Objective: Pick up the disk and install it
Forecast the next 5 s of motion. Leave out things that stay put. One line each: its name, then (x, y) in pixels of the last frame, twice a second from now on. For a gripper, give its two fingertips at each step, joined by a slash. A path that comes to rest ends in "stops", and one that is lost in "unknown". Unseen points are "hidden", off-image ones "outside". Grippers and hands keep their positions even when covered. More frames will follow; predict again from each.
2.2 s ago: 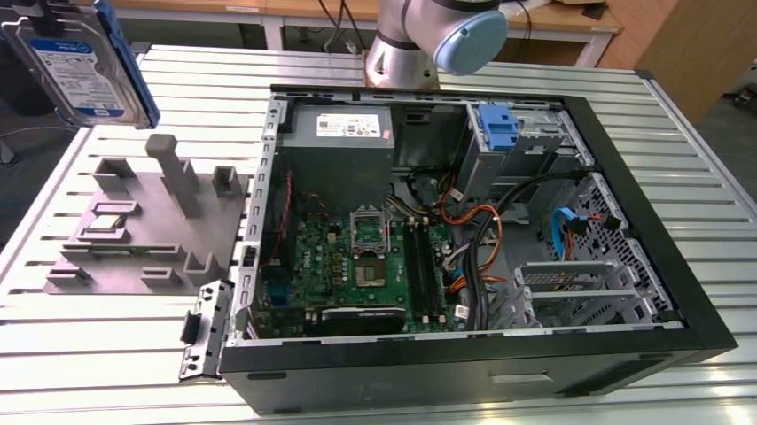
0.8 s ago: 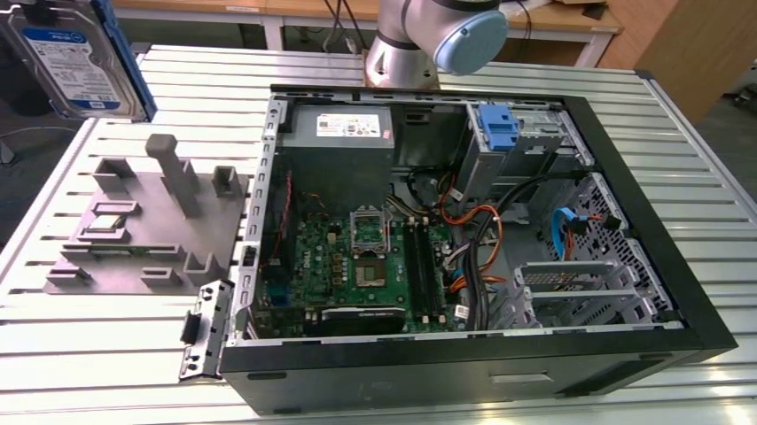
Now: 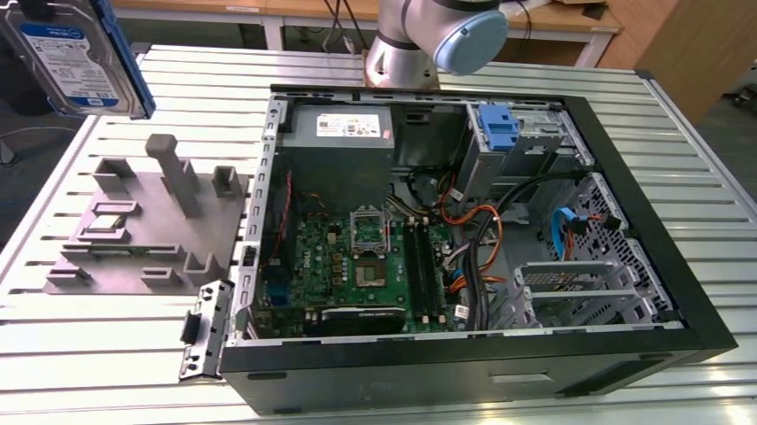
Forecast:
hard disk in blue caddy: (79, 57) (77, 54) (77, 53) (75, 50) (73, 47) (71, 45) (69, 42) (67, 40) (65, 38) stops
gripper: (57, 7)/(44, 20) (56, 6)/(44, 19) (55, 4)/(42, 17) (53, 0)/(40, 14) outside/(37, 8) outside/(33, 3) outside/(33, 1) outside/(33, 1) outside outside outside

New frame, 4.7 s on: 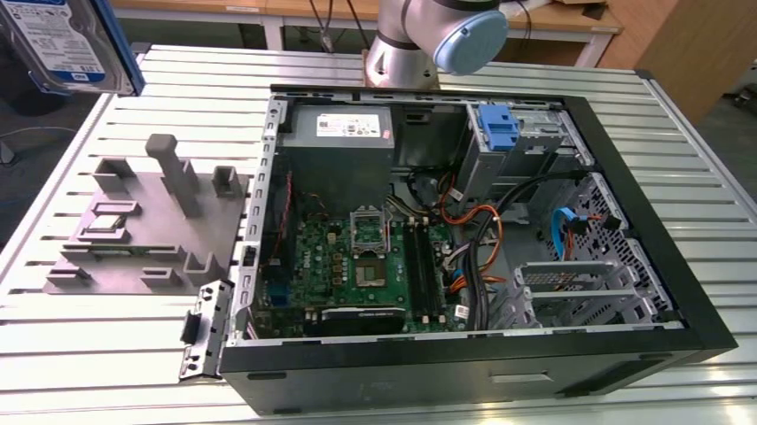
hard disk in blue caddy: (63, 34) (61, 32) (60, 29) (59, 28) (65, 28) (73, 28) (82, 28) stops

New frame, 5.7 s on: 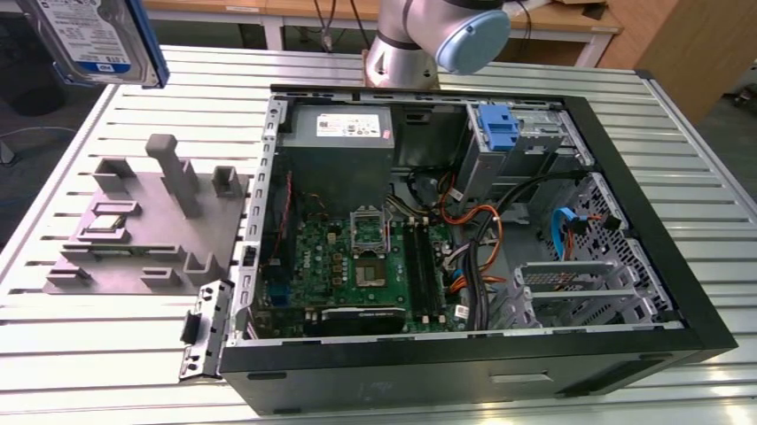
hard disk in blue caddy: (90, 28) (99, 28) (107, 28) (116, 28) (125, 29) (133, 29) (141, 29) (151, 29) (163, 29) (175, 29) (188, 31)

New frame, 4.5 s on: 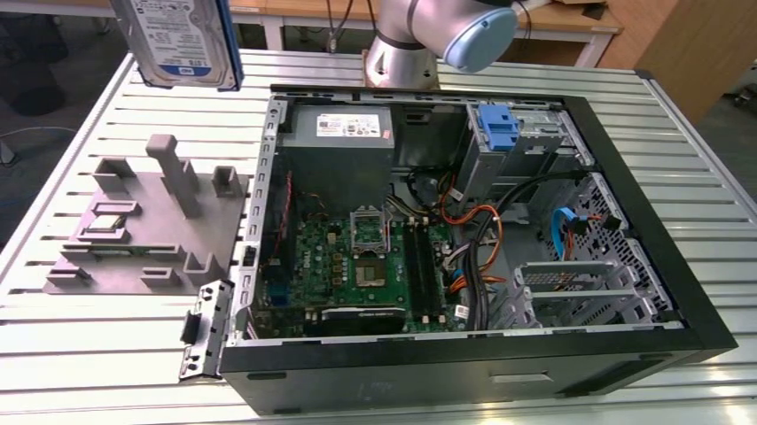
hard disk in blue caddy: (175, 29) (188, 31) (199, 31) (214, 31) (225, 31) (234, 32) (244, 32) (254, 32) (265, 32) (279, 33) (290, 33)

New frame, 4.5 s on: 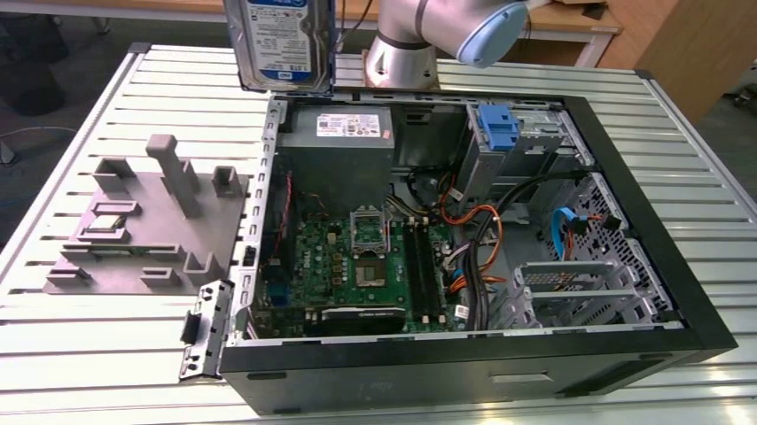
hard disk in blue caddy: (279, 33) (290, 33) (300, 33) (309, 34) (318, 34) (327, 34) (336, 35) (344, 35) (353, 35) (363, 36) (373, 36)

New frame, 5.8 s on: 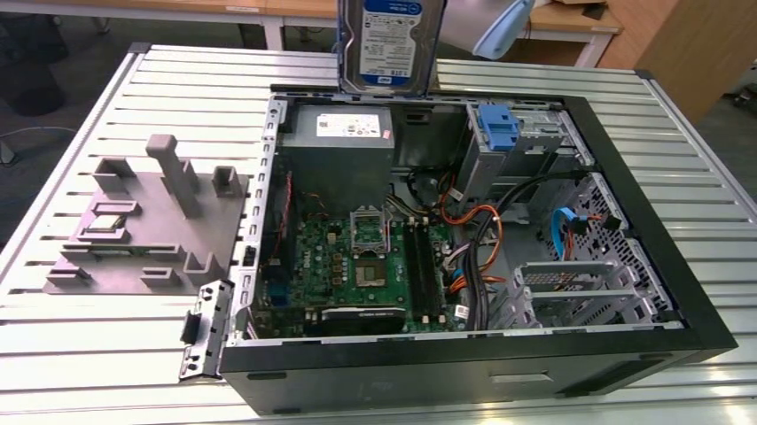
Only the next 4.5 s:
hard disk in blue caddy: (389, 37) (399, 37) (409, 38) (418, 38) (426, 38) (434, 39) (442, 40) (451, 40) (459, 41) (468, 41)
gripper: outside outside outside outside outside outside outside outside outside/(470, 0) outside/(480, 1)

